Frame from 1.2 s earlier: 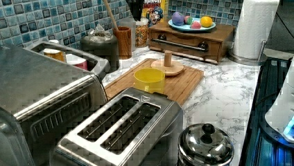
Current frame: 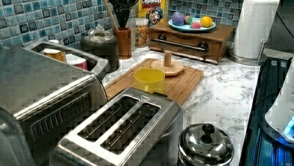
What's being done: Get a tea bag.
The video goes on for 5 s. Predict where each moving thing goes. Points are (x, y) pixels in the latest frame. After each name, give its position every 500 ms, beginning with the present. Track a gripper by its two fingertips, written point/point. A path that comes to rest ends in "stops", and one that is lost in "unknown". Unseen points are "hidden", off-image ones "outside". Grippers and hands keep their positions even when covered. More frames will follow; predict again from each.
translucent pyramid tea bag: (99, 31) (99, 31) (99, 31) (99, 31) (99, 31) (100, 31) (99, 28) (99, 19) (98, 11) (107, 1) (121, 12)
black robot gripper: (122, 28)/(124, 28) (111, 24)/(122, 25) (97, 17)/(119, 17) (88, 16)/(110, 17) (93, 29)/(115, 28) (97, 28)/(107, 28) (99, 24)/(102, 24) (98, 14)/(101, 14) (98, 3)/(101, 3) outside (123, 12)/(126, 11)

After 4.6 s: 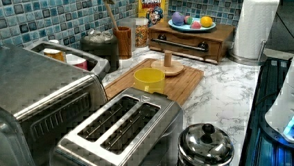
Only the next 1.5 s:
translucent pyramid tea bag: (109, 0) (123, 15) (132, 27) (137, 32)
black robot gripper: outside (123, 12)/(126, 11) (129, 22)/(131, 22) (132, 28)/(135, 27)

